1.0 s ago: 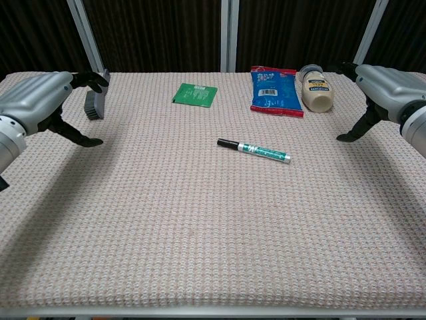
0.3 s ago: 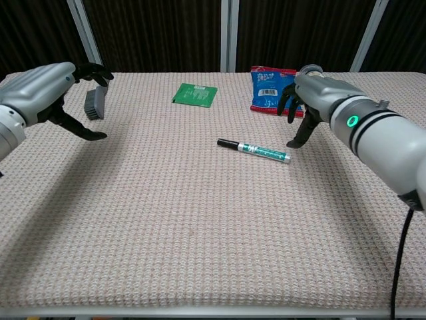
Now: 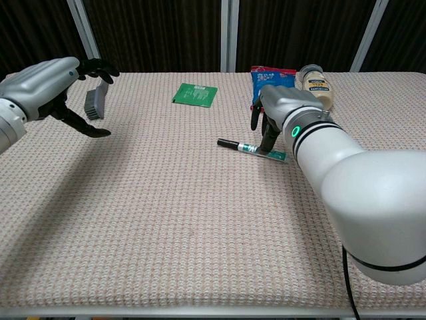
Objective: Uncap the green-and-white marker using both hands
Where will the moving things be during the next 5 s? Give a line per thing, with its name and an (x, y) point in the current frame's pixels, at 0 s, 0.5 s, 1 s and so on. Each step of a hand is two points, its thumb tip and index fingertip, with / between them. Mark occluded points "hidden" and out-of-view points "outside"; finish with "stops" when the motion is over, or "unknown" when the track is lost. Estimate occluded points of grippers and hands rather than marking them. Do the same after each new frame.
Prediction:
green-and-white marker: (258, 151) (258, 151) (258, 151) (258, 151) (258, 146) (260, 124) (251, 103) (236, 100) (224, 102) (219, 103) (218, 106)
black marker cap: (228, 144) (228, 144) (228, 144) (227, 145) (226, 142) (228, 120) (216, 104) (201, 99) (189, 100) (184, 100) (184, 103)
left robot hand: (110, 133)/(118, 75) (111, 141)/(120, 84) (109, 139)/(118, 82) (106, 143)/(116, 87) (108, 145)/(118, 89) (117, 142)/(128, 86) (138, 123)/(142, 78) (160, 113)/(164, 79) (171, 110)/(177, 80) (170, 117)/(176, 91) (170, 114)/(174, 93)
right robot hand: (262, 151)/(253, 129) (270, 154)/(263, 135) (269, 159)/(262, 141) (267, 162)/(262, 146) (267, 156)/(262, 141) (270, 134)/(265, 118) (264, 113)/(254, 97) (248, 111)/(240, 95) (236, 114)/(228, 97) (231, 115)/(224, 98) (230, 117)/(223, 101)

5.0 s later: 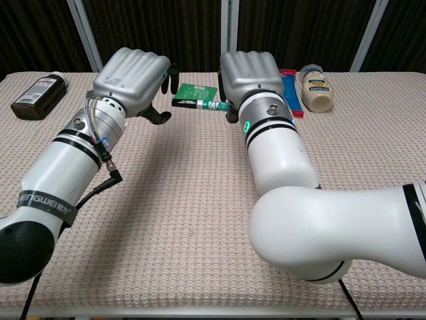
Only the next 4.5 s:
green-and-white marker: (218, 106) (218, 109) (218, 110) (216, 111) (215, 113) (214, 114) (232, 115) (258, 132) (260, 156) (260, 156)
black marker cap: (184, 103) (184, 107) (183, 108) (182, 109) (181, 109) (180, 113) (158, 118) (153, 154) stops
left robot hand: (170, 114)/(174, 93) (172, 118)/(174, 99) (173, 118)/(174, 102) (174, 118)/(173, 104) (172, 115)/(171, 107) (172, 119)/(170, 111) (148, 123)/(147, 115) (141, 161)/(144, 136) (106, 152)/(113, 98) (68, 143)/(71, 81)
right robot hand: (230, 117)/(223, 101) (230, 120)/(222, 104) (230, 121)/(222, 105) (228, 122)/(221, 106) (227, 123)/(220, 107) (227, 125)/(220, 109) (244, 125)/(237, 110) (272, 141)/(264, 127) (309, 148)/(295, 102) (353, 139)/(342, 78)

